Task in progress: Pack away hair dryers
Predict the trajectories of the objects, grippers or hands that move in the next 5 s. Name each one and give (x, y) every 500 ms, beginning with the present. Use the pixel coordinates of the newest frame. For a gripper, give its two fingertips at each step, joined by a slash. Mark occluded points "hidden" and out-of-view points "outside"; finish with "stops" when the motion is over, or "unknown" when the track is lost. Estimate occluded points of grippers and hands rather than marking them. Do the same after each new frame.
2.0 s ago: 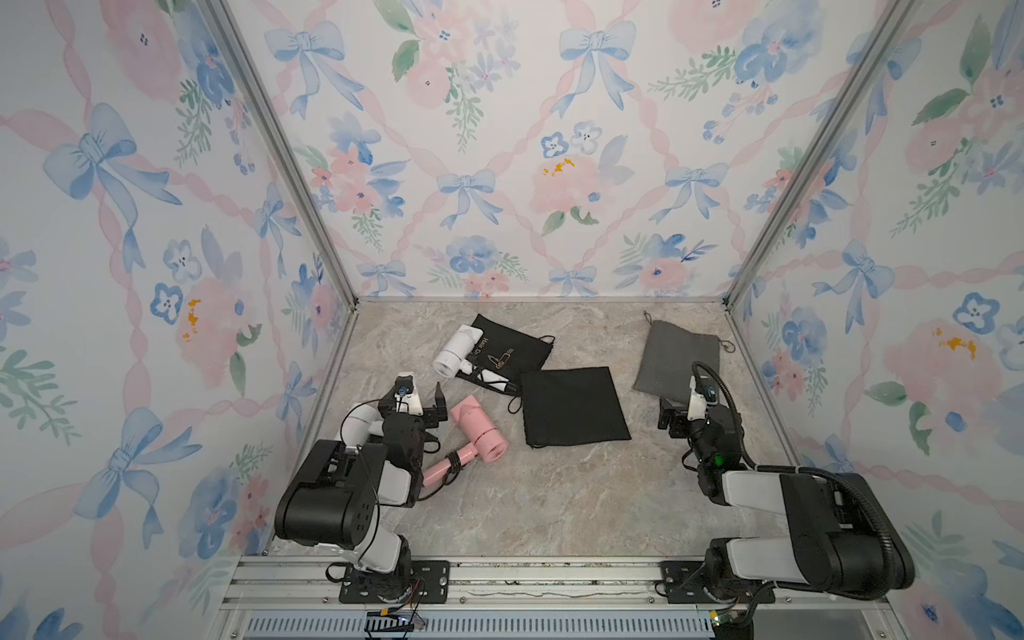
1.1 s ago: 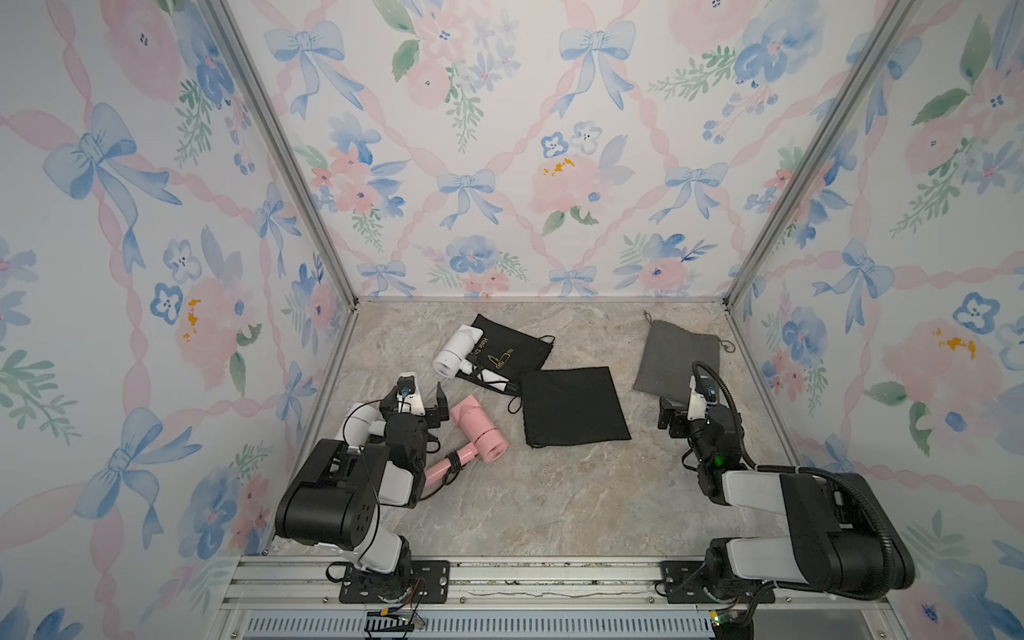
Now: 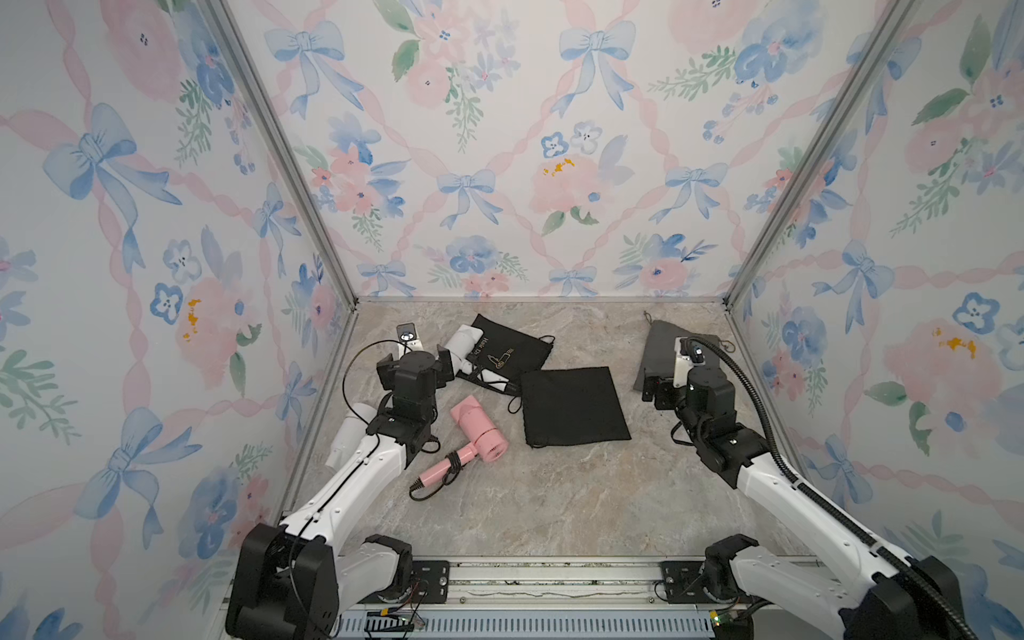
pink hair dryer: (469, 442) (469, 442) (472, 442) (480, 446) (488, 438) (486, 435) (484, 433) (483, 432) (480, 430) (477, 430) (498, 429)
robot's left gripper: (394, 356)/(438, 348) (422, 399)/(462, 391) (455, 448)/(493, 441) (483, 442)/(519, 435) (491, 396)/(526, 387) (433, 348)/(466, 334) (416, 356)/(448, 339) stops
robot's right gripper: (646, 369)/(690, 367) (595, 393)/(633, 388) (591, 399)/(628, 395) (592, 400)/(630, 396) (578, 414)/(616, 416) (502, 417)/(544, 432) (476, 464)/(514, 479) (467, 461)/(501, 478) (467, 455)/(497, 471) (474, 457)/(493, 466) (507, 450)/(526, 451)

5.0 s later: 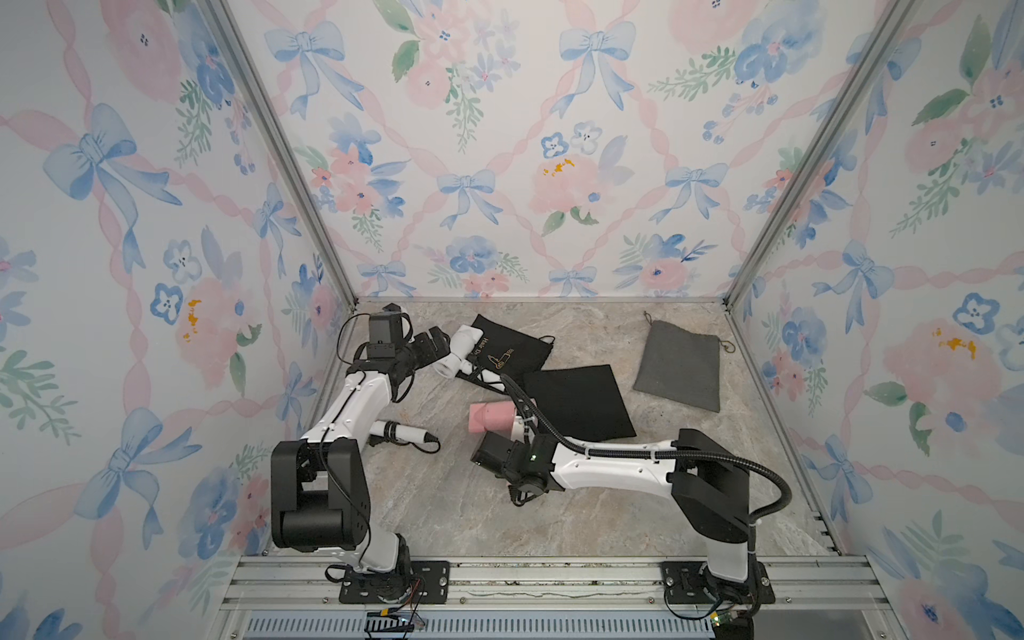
pink hair dryer: (498, 429) (516, 408) (543, 372) (564, 361) (559, 364) (553, 363) (547, 362) (545, 355) (550, 339) (554, 323) (550, 320)
robot's left gripper: (417, 355)/(448, 339) (431, 356)/(462, 342) (469, 352)/(500, 346) (506, 327)/(532, 338) (538, 338)/(559, 358) (546, 339)/(566, 362) (552, 343)/(568, 363) (553, 339)/(566, 355) (555, 320)/(571, 337) (561, 298)/(582, 313) (550, 295)/(574, 306)
robot's right gripper: (507, 450)/(526, 451) (532, 433)/(548, 425) (561, 397)/(577, 388) (589, 388)/(604, 376) (591, 389)/(603, 374) (587, 384)/(598, 367) (580, 382)/(590, 363) (578, 374)/(588, 356) (576, 357)/(590, 342) (574, 332)/(592, 326) (559, 320)/(575, 322)

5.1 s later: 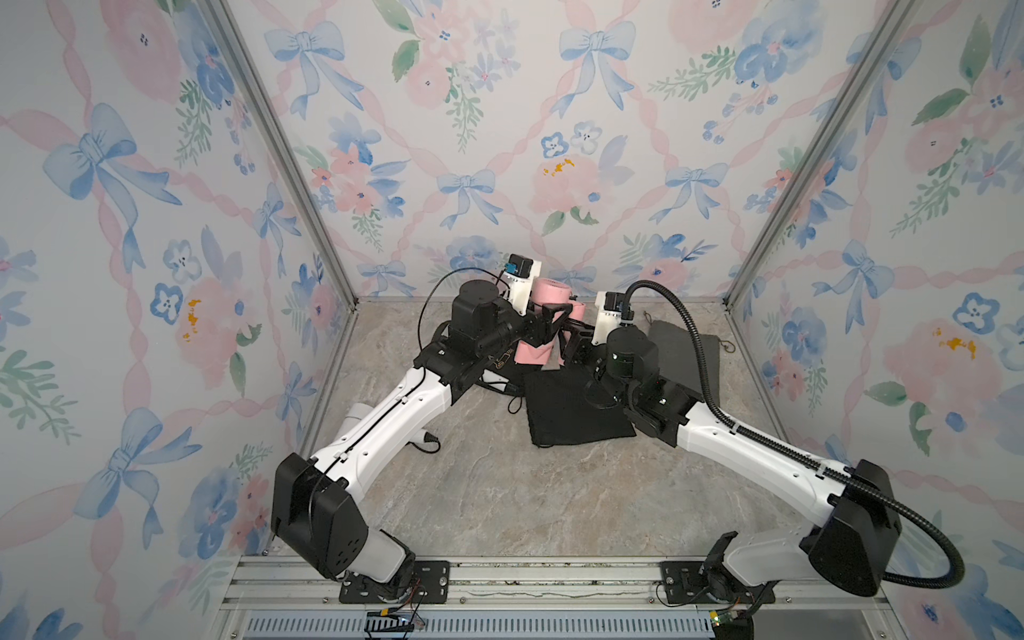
pink hair dryer: (549, 320) (557, 325) (566, 327) (565, 321) (568, 318) (568, 317) (568, 315) (571, 318) (576, 318) stops
robot's left gripper: (548, 298)/(572, 309) (556, 301)/(578, 312) (558, 299)/(579, 307) (560, 292)/(580, 297) (567, 289)/(586, 295) (566, 286)/(586, 293) (567, 287)/(587, 293) (569, 289)/(589, 295) (574, 291)/(592, 296) (577, 288)/(595, 293) (578, 283)/(595, 289)
robot's right gripper: (558, 323)/(574, 324) (564, 330)/(593, 331) (583, 361)/(613, 353) (604, 341)/(626, 336) (599, 333)/(622, 334) (590, 329)/(616, 330) (588, 332)/(615, 332) (617, 352)/(645, 347) (594, 340)/(613, 331) (590, 322)/(601, 315) (594, 316)/(598, 313)

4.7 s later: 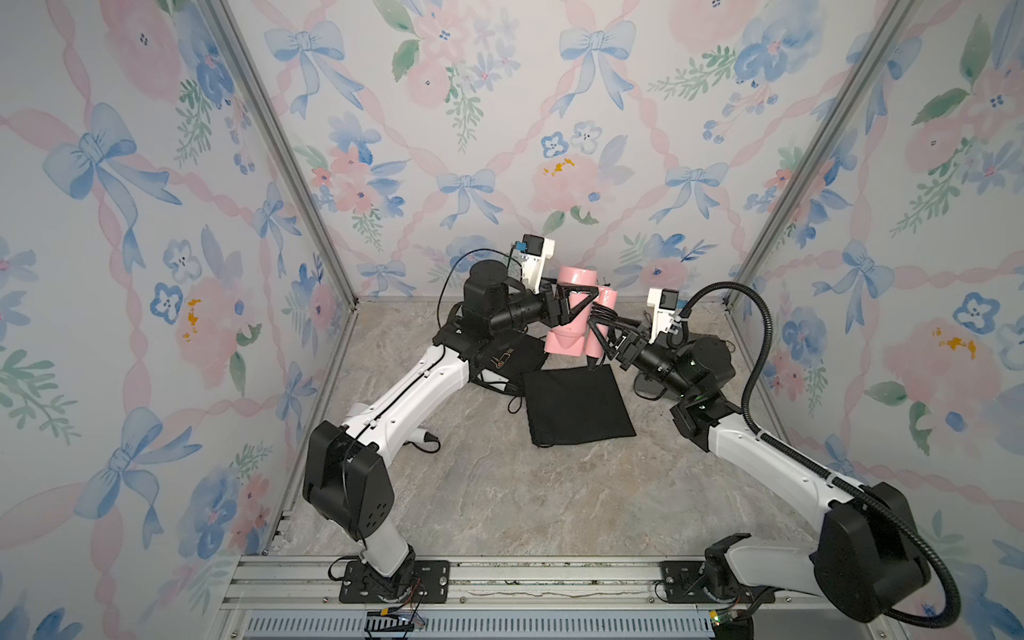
pink hair dryer: (579, 315) (579, 315) (614, 320) (631, 341) (648, 362) (658, 374) stops
plain black drawstring pouch: (578, 405) (578, 405) (578, 405) (578, 405) (578, 405) (580, 404) (583, 403) (574, 385) (552, 354) (531, 340) (528, 331)
robot's left gripper: (578, 286)/(595, 292) (569, 285)/(589, 291) (518, 298)/(543, 299) (522, 388)/(549, 388) (523, 416)/(550, 414) (531, 422)/(554, 419) (551, 415)/(552, 415) (549, 386)/(550, 386) (494, 323)/(495, 323) (492, 317)/(493, 317) (517, 309)/(517, 308)
robot's right gripper: (591, 319)/(598, 315) (594, 317)/(599, 315) (625, 322)/(633, 323) (661, 356)/(674, 358) (666, 374)/(680, 377) stops

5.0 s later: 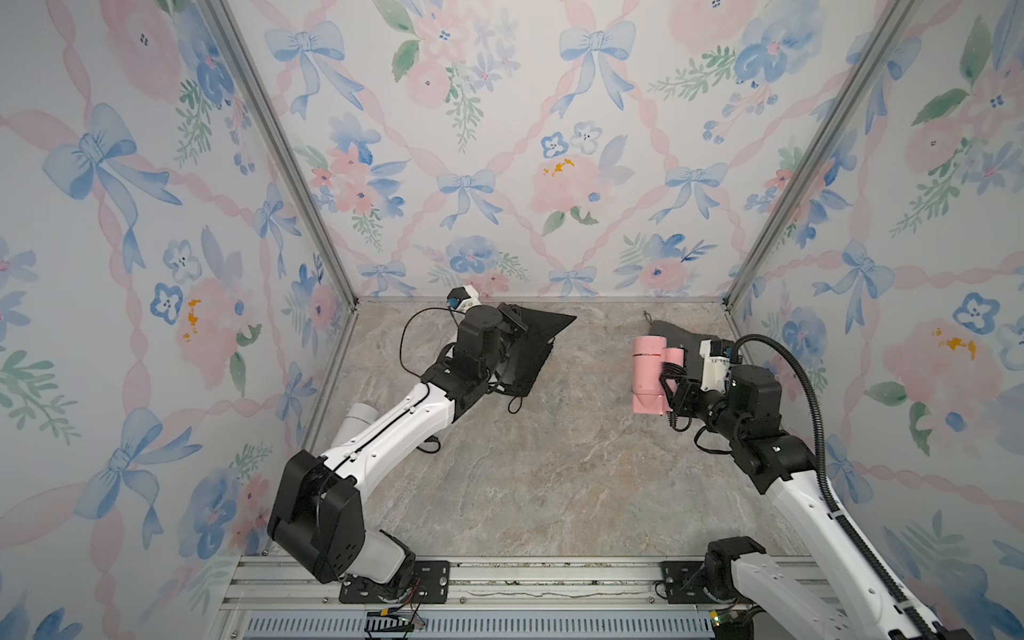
pink hair dryer: (656, 376) (661, 386) (662, 398) (660, 402) (657, 405) (657, 405) (656, 405) (650, 412) (629, 428) (612, 437) (605, 435)
plain black drawstring pouch: (528, 331) (554, 373) (562, 390) (560, 390) (558, 389) (558, 389) (559, 388) (563, 386) (571, 382) (581, 385) (590, 389)
robot's left gripper: (517, 309)/(517, 308) (552, 376)/(572, 360) (557, 383)/(595, 386) (539, 387)/(567, 410) (533, 414)/(546, 438) (543, 420)/(550, 433) (550, 425)/(551, 426) (558, 402)/(558, 403) (576, 366)/(577, 367) (594, 374)/(595, 375) (598, 381)/(599, 382)
robot's right gripper: (663, 376)/(676, 378) (669, 387)/(683, 389) (668, 399)/(682, 401) (665, 405)/(679, 408) (664, 405)/(678, 407) (663, 404)/(676, 406) (663, 404)/(676, 406) (663, 405)/(677, 407) (633, 432)/(646, 430) (613, 439)/(627, 436) (607, 432)/(621, 430)

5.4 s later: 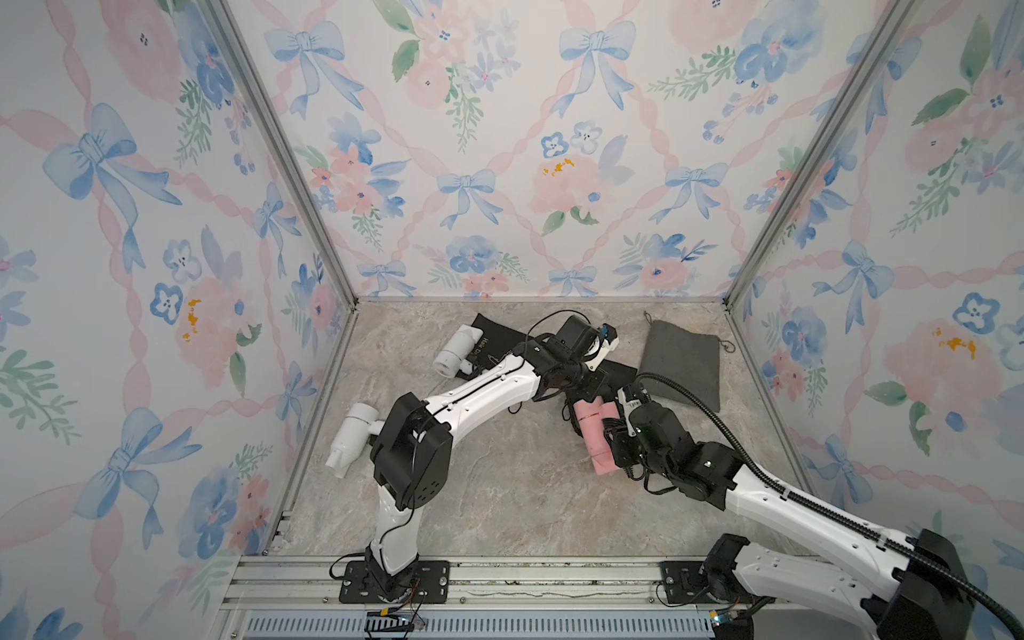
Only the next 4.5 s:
pink hair dryer: (602, 434) (602, 435) (605, 434) (609, 432) (620, 427) (625, 427) (623, 433) (620, 439) (614, 442) (616, 432)
robot's left gripper: (602, 384)/(603, 385) (607, 389)/(608, 390) (612, 391)/(612, 392) (615, 392)/(616, 392) (613, 387)/(614, 387) (613, 393)/(614, 393) (627, 394)/(628, 395) (628, 394)/(629, 394) (628, 392)/(629, 393) (619, 404)/(619, 405)
robot's right gripper: (605, 433)/(620, 430) (605, 435)/(620, 432) (613, 430)/(628, 427) (610, 430)/(625, 427) (625, 426)/(640, 426) (629, 424)/(644, 425) (625, 432)/(639, 432) (622, 440)/(637, 439) (618, 441)/(633, 440) (618, 429)/(632, 430)

